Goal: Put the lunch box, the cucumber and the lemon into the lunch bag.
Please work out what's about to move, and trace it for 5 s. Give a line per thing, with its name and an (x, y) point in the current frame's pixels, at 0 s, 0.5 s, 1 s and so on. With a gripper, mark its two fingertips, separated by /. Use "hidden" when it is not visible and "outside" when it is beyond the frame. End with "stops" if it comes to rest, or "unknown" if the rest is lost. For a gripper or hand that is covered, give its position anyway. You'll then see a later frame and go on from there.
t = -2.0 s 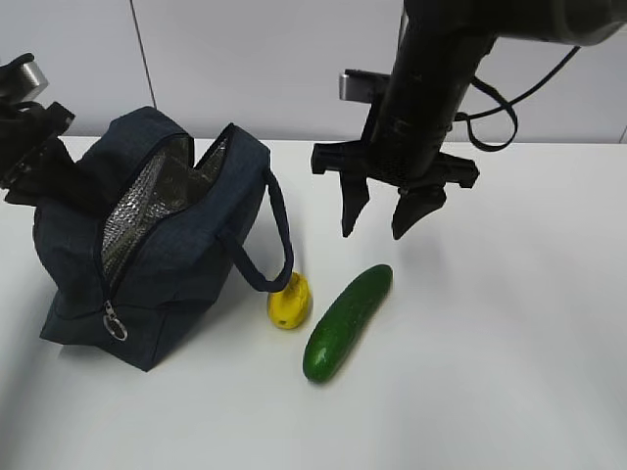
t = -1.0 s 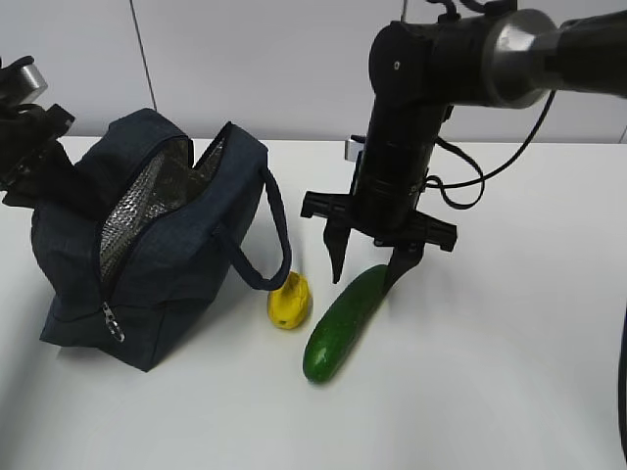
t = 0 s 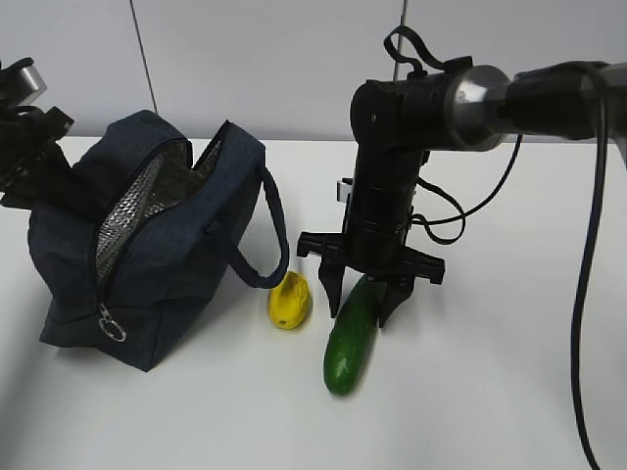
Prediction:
navy lunch bag: (147, 240) (147, 240) (148, 239) (148, 239) (148, 239) (149, 238) (150, 238) (143, 239) (132, 242) (121, 244) (109, 245)
green cucumber: (355, 332) (357, 332) (362, 319) (342, 280) (297, 246) (247, 225) (197, 203) hidden hidden hidden hidden
robot's left gripper: (99, 212)/(100, 212) (99, 212)/(100, 212) (103, 209)/(103, 208) (103, 209)/(103, 208) (107, 205)/(107, 204) (107, 204)/(107, 204) (107, 204)/(108, 204) (108, 203)/(108, 203) (107, 204)/(107, 204) (82, 225)/(82, 225) (65, 225)/(65, 225)
robot's right gripper: (336, 315)/(376, 324) (342, 314)/(374, 320) (345, 315)/(376, 318) (339, 257)/(371, 259) (225, 179)/(256, 193) (171, 115)/(196, 140) (174, 152)/(197, 175) (171, 155)/(203, 185) (152, 163)/(185, 190) (207, 174)/(247, 187) (279, 224)/(324, 227)

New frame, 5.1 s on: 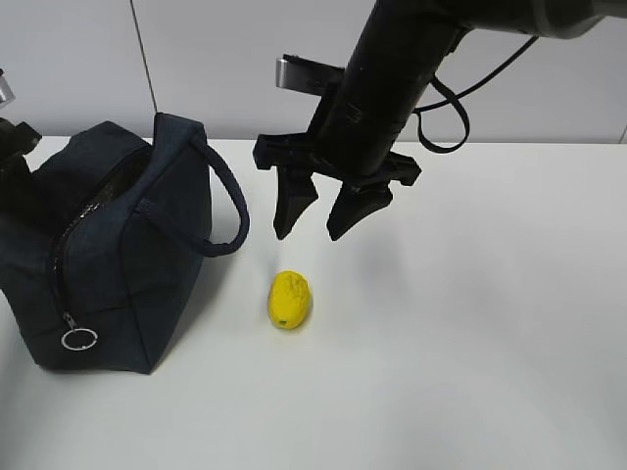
navy lunch bag: (107, 246) (106, 246) (106, 246) (106, 246) (106, 246) (106, 246) (106, 246) (112, 243) (121, 240) (127, 237) (128, 237)
yellow lemon: (289, 300) (289, 300) (289, 300) (289, 300) (289, 300) (288, 300) (292, 305) (264, 259) (219, 186) (180, 141) (157, 164)
robot's left gripper: (61, 225)/(61, 224) (57, 225)/(57, 225) (54, 226)/(54, 226) (54, 227)/(54, 226) (53, 227)/(54, 226) (53, 226)/(54, 226) (53, 226)/(54, 226) (53, 226)/(54, 226) (74, 211)/(74, 210) (95, 186)/(95, 185) (95, 185)/(96, 185)
robot's right gripper: (280, 230)/(325, 233) (276, 263)/(319, 268) (268, 287)/(316, 292) (263, 293)/(311, 299) (259, 299)/(306, 307) (258, 306)/(303, 314) (267, 314)/(302, 320) (263, 292)/(298, 296) (231, 193)/(269, 203) (157, 111)/(195, 132) (129, 162)/(164, 182)

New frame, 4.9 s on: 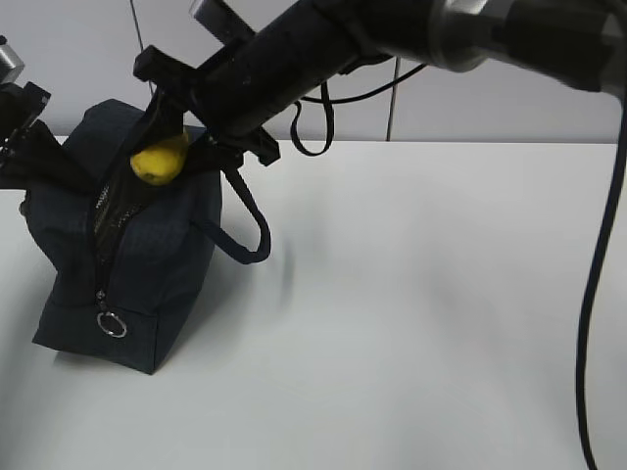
navy lunch bag: (126, 237) (131, 238) (132, 238) (130, 237) (130, 237) (131, 237) (132, 237) (143, 238) (178, 237) (265, 204) (306, 203)
yellow lemon: (160, 159) (148, 184) (128, 248) (125, 248) (125, 248) (125, 248) (127, 248) (139, 246) (180, 240) hidden hidden
pale green lunch box: hidden hidden hidden hidden hidden hidden (176, 231) (187, 233) (211, 235) (279, 213) (316, 217)
robot's left gripper: (95, 185)/(95, 185) (96, 184)/(96, 184) (96, 184)/(96, 184) (95, 185)/(95, 185) (95, 186)/(95, 186) (95, 186)/(95, 186) (95, 186)/(95, 186) (109, 188)/(109, 187) (179, 184)/(179, 184) (250, 165)/(250, 165) (295, 174)/(295, 174)
robot's right gripper: (134, 145)/(170, 166) (122, 169)/(163, 193) (117, 164)/(165, 192) (124, 166)/(168, 184) (207, 158)/(252, 166) (200, 177)/(243, 186) (199, 192)/(242, 201) (232, 198)/(240, 199) (260, 203)/(260, 203) (315, 124)/(315, 124) (343, 145)/(343, 145)

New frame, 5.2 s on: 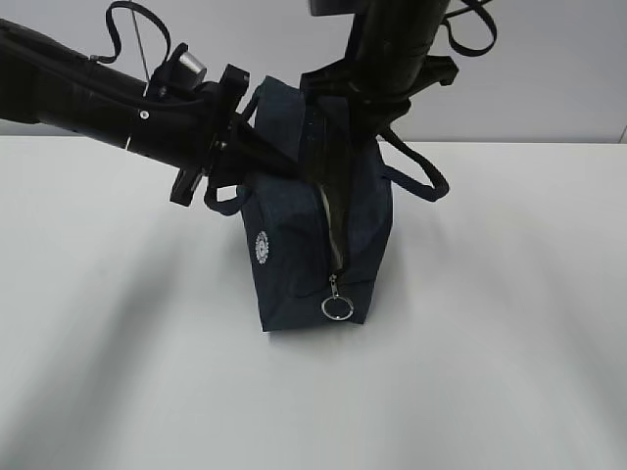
navy lunch bag: (316, 207) (333, 207) (338, 208) (332, 212) (326, 217) stops
pale green lunch box: (327, 221) (349, 221) (357, 221) (348, 221) (334, 219) stops
robot's left gripper: (296, 164)/(296, 164) (326, 151)/(326, 151) (329, 149)/(329, 149) (324, 167)/(330, 156) (281, 175)/(293, 148) (261, 124)/(271, 87) (201, 80)/(214, 63) (126, 86)/(150, 77) (181, 117)/(209, 119) (120, 223)/(133, 228) (33, 207)/(43, 209)
robot's right gripper: (361, 139)/(361, 139) (382, 154)/(382, 154) (388, 155)/(388, 155) (370, 156)/(380, 156) (353, 148)/(383, 149) (362, 86)/(395, 89) (382, 16)/(416, 17) outside (571, 47)/(601, 40) outside (564, 159)/(591, 150)

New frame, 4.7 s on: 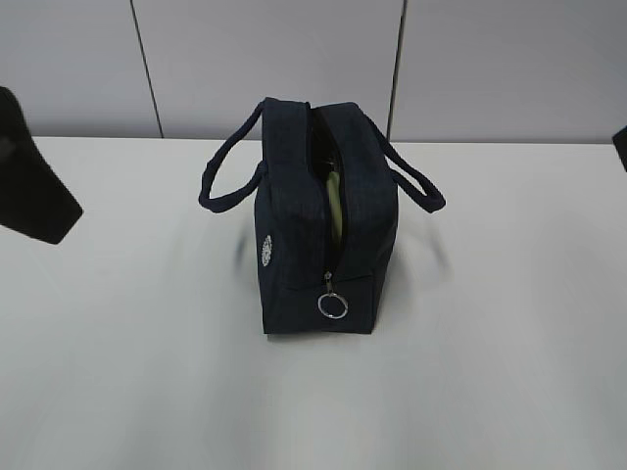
robot's left gripper: (66, 213)/(77, 216) (12, 197)/(22, 201) outside outside outside outside outside outside outside outside outside
robot's right gripper: (625, 148)/outside (514, 212)/(538, 202) (468, 300)/(487, 280) (416, 367)/(431, 345) (354, 361)/(367, 344) (335, 340)/(349, 316) (330, 343)/(348, 313) (323, 330)/(341, 301) (308, 324)/(326, 296) (309, 327)/(326, 298) (309, 330)/(327, 302)

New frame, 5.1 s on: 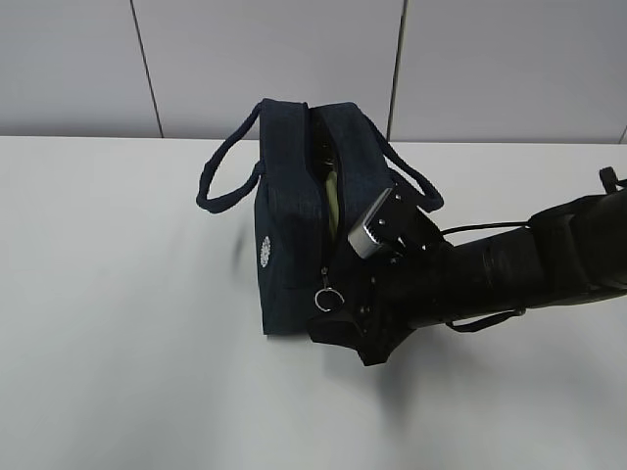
robot's left gripper: outside outside outside outside outside outside (23, 206)/(52, 216) (102, 250)/(131, 261) (155, 295)/(181, 305) (180, 325)/(206, 336) (207, 322)/(231, 334)
robot's right gripper: (309, 330)/(327, 302) (308, 327)/(325, 299) (306, 331)/(323, 303) (309, 326)/(320, 307) (312, 325)/(318, 314) (318, 320)/(318, 320) (318, 320)/(318, 320) (315, 300)/(315, 300) (324, 283)/(324, 283) (329, 262)/(329, 262) (339, 253)/(339, 253)

